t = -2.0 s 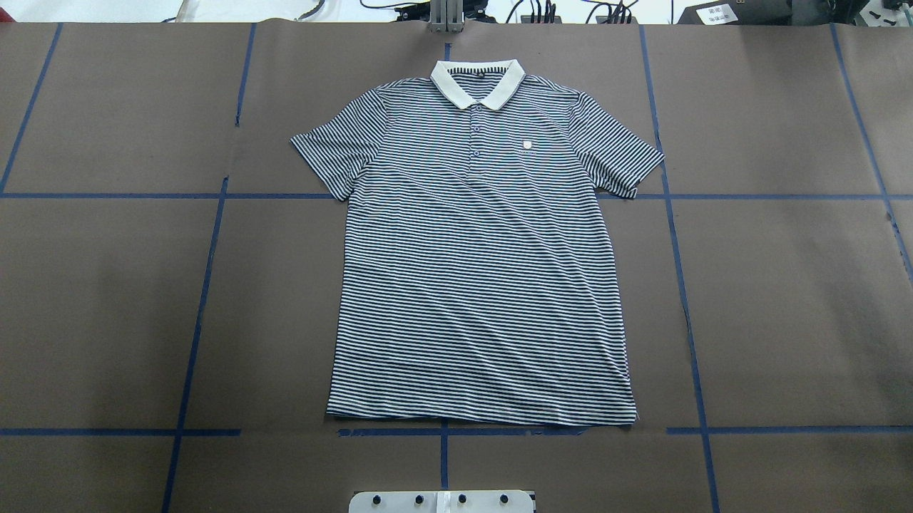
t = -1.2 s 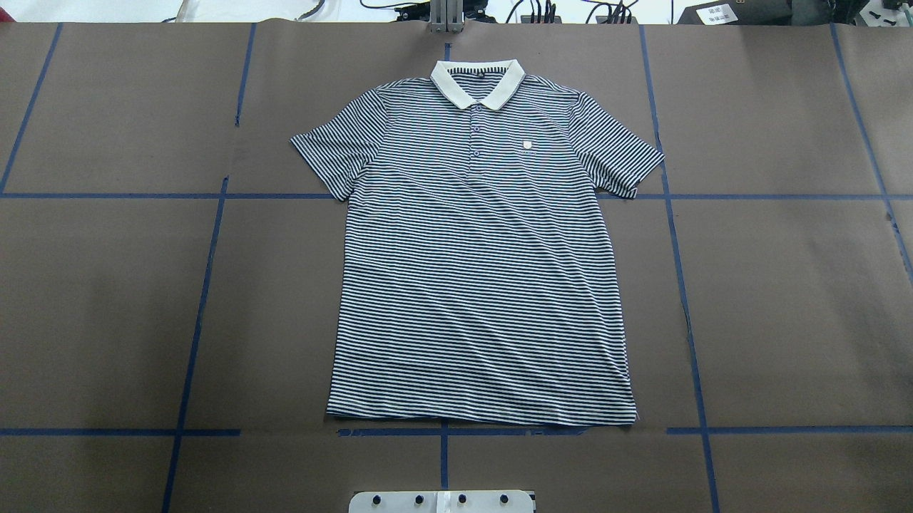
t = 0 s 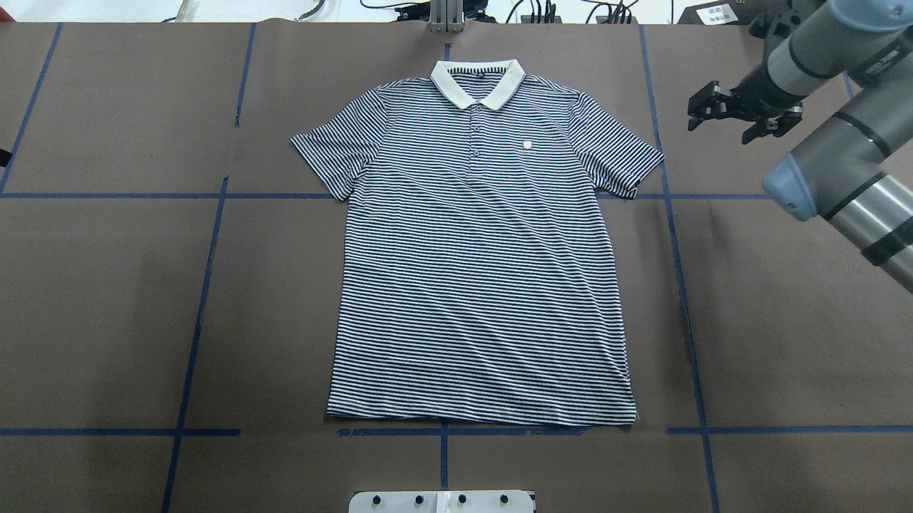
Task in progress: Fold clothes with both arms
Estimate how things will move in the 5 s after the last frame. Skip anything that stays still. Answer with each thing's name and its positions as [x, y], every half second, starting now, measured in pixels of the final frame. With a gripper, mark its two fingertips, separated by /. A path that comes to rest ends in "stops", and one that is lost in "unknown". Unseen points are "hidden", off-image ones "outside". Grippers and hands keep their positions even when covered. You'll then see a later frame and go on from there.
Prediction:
robot's left gripper: outside/[8, 163] outside/[13, 157] outside/[16, 151] outside/[20, 146] outside/[20, 147] outside/[19, 148] outside/[19, 149] outside/[19, 149] [13, 116]/[54, 130] [123, 104]/[168, 111] [229, 131]/[272, 131]
robot's right gripper: [691, 129]/[741, 141] [631, 128]/[674, 146] [631, 139]/[672, 156] [633, 146]/[672, 162] [640, 149]/[672, 161] [649, 152]/[650, 152] [590, 135]/[590, 135] [506, 128]/[506, 128] [480, 117]/[494, 125] [471, 114]/[515, 137] [514, 118]/[559, 144]

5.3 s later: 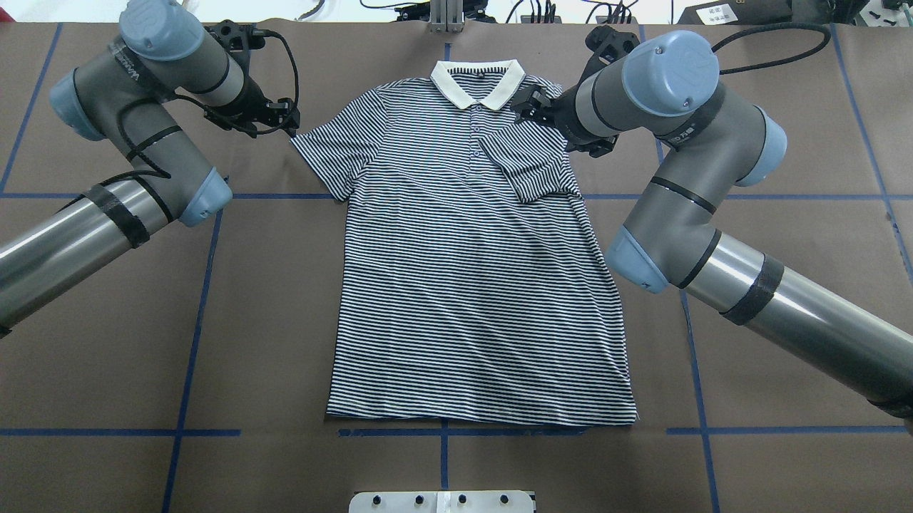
robot's left gripper: [258, 135]/[295, 135] [277, 141]/[309, 141] [287, 142]/[308, 142] [307, 136]/[308, 136] [365, 124]/[365, 124] [413, 135]/[414, 135] [414, 126]/[418, 124] [417, 124]/[443, 116] [396, 131]/[422, 123] [384, 137]/[410, 129] [383, 138]/[408, 130]
robot's right gripper: [520, 119]/[566, 145] [526, 124]/[571, 150] [526, 125]/[572, 150] [527, 125]/[572, 151] [545, 123]/[590, 148] [565, 127]/[610, 150] [566, 126]/[611, 150] [560, 117]/[604, 139] [548, 88]/[591, 109] [541, 81]/[583, 99] [540, 91]/[573, 104]

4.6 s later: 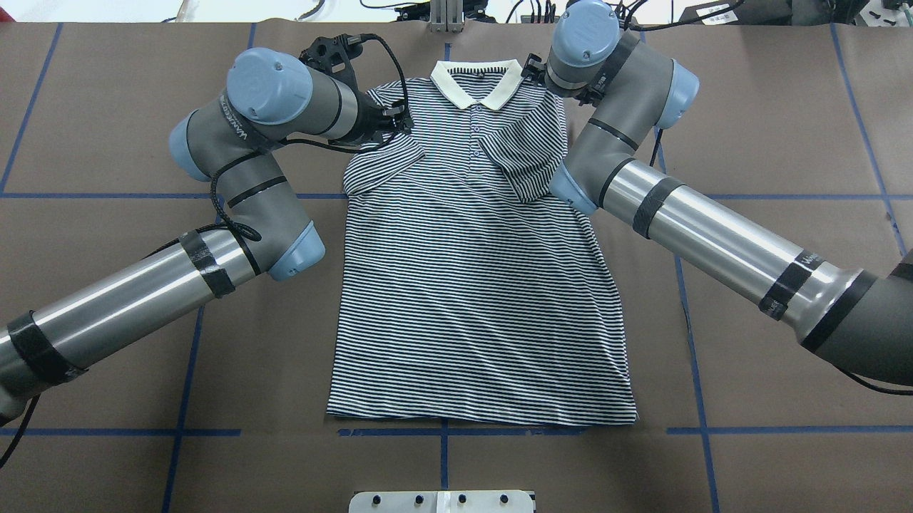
robot's left gripper: [384, 137]/[409, 129] [382, 138]/[408, 130] [379, 140]/[404, 132] [380, 141]/[405, 133] [380, 142]/[405, 133] [380, 140]/[405, 131] [354, 138]/[379, 130] [328, 148]/[353, 141] stops
robot's right gripper: [540, 83]/[580, 100] [542, 92]/[570, 103] [560, 96]/[561, 96] [575, 98]/[576, 98] [583, 99]/[587, 100] [586, 83]/[621, 91] [596, 114]/[639, 133] [591, 217]/[634, 246] [587, 308]/[625, 340] [591, 352]/[631, 386] [602, 376]/[640, 407]

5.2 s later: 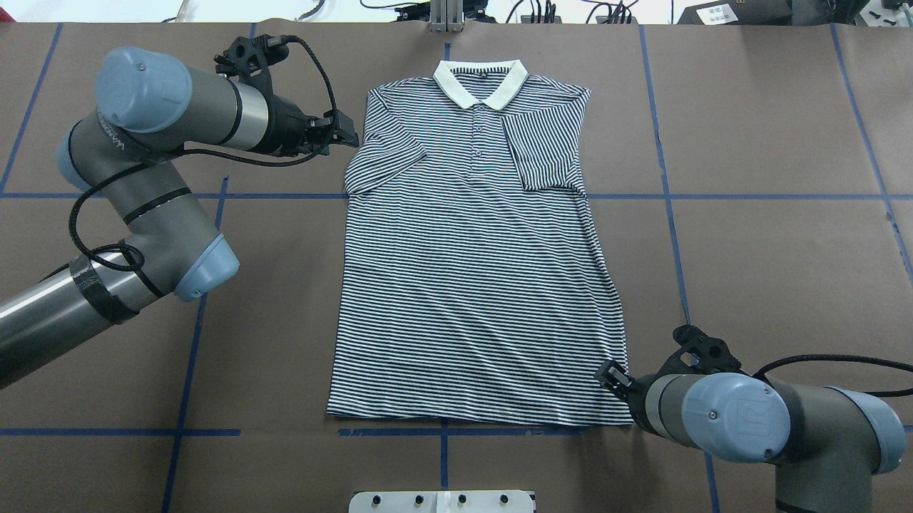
striped polo shirt: [479, 255] [479, 255] [480, 256] [485, 261] [494, 271] [494, 271] [495, 271] [495, 271] [495, 271] [493, 260] [490, 214]
robot's left gripper: [330, 148]/[358, 141] [328, 149]/[356, 141] [328, 149]/[355, 141] [338, 201]/[366, 191] [317, 337]/[349, 327] [334, 404]/[366, 395] [341, 423]/[370, 416] [346, 435]/[367, 430] [362, 423]/[363, 423] [361, 386]/[361, 386] [361, 226]/[361, 226]
robot's right gripper: [606, 383]/[642, 413] [615, 403]/[641, 424] [626, 421]/[627, 421] [648, 427]/[649, 428] [658, 439]/[659, 440] [659, 440]/[660, 441] [659, 440]/[660, 441] [659, 441]/[660, 441] [659, 440]/[660, 441] [655, 381]/[656, 382] [609, 238]/[610, 239]

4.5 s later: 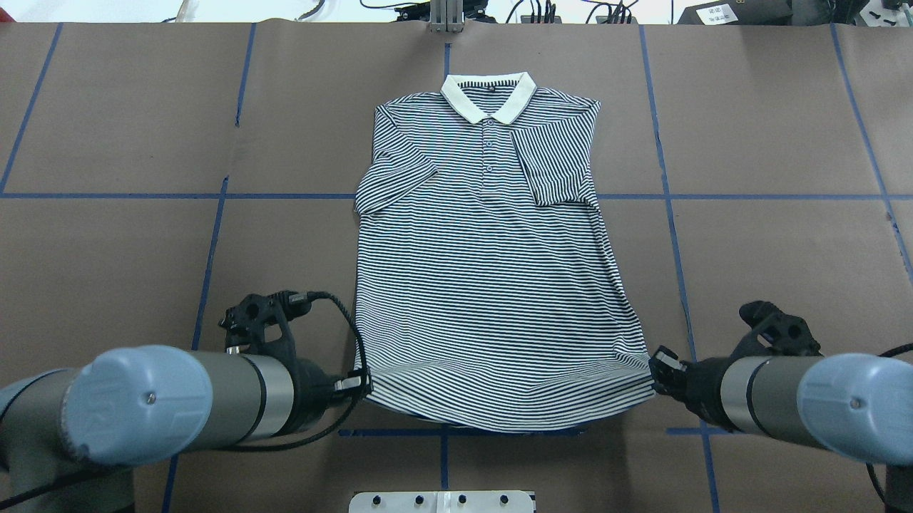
striped polo shirt: [494, 262] [490, 216] [487, 180] [483, 173] [482, 172] [482, 172] [482, 172] [482, 172] [482, 172] [488, 180] [508, 213]
robot's left gripper: [360, 392]/[360, 392] [362, 234]/[362, 233] [354, 147]/[355, 146] [364, 130]/[365, 129] [365, 124]/[370, 123] [342, 101]/[365, 94] [340, 105]/[361, 98] stops
robot's right gripper: [657, 388]/[658, 389] [611, 245]/[612, 246] [602, 141]/[603, 142] [592, 100]/[593, 101] [590, 100]/[603, 108] [586, 87]/[616, 108] [605, 139]/[636, 164] [587, 218]/[615, 244] [589, 228]/[614, 251] [601, 236]/[603, 238] [616, 300]/[618, 301]

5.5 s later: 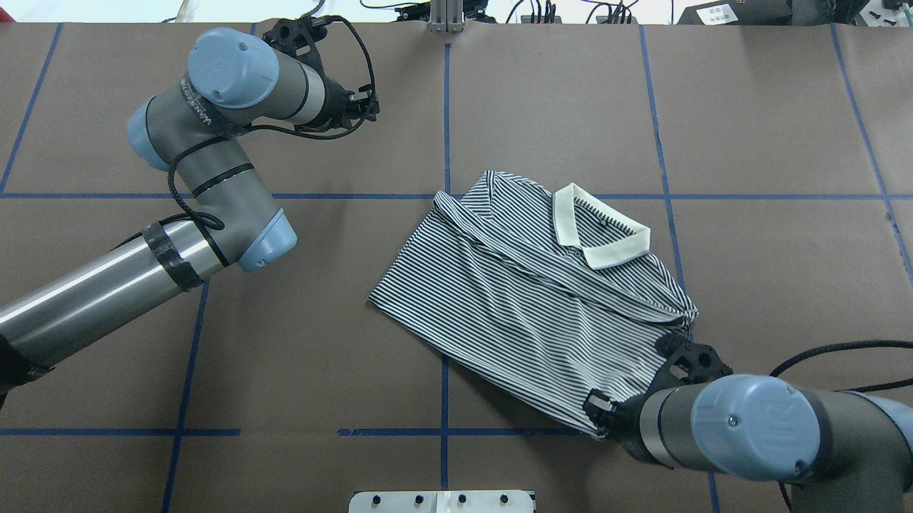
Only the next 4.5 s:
striped polo shirt: [536, 299] [539, 346] [539, 348] [539, 348] [539, 348] [536, 346] [519, 331] [480, 288] [458, 254] [451, 239]
robot's left gripper: [352, 128]/[374, 120] [365, 206]/[389, 197] [379, 296]/[407, 286] [366, 316]/[396, 307] [368, 329]/[396, 320] [382, 325]/[385, 325] [362, 266]/[363, 266] [362, 162]/[362, 162] [383, 117]/[383, 117] [377, 86]/[387, 85]
robot's right gripper: [603, 429]/[605, 430] [592, 472]/[614, 487] [594, 379]/[645, 423] [601, 350]/[652, 397] [604, 346]/[653, 392] [605, 345]/[654, 392] [603, 329]/[651, 376] [585, 235]/[629, 280] [566, 156]/[609, 196] [540, 123]/[585, 156]

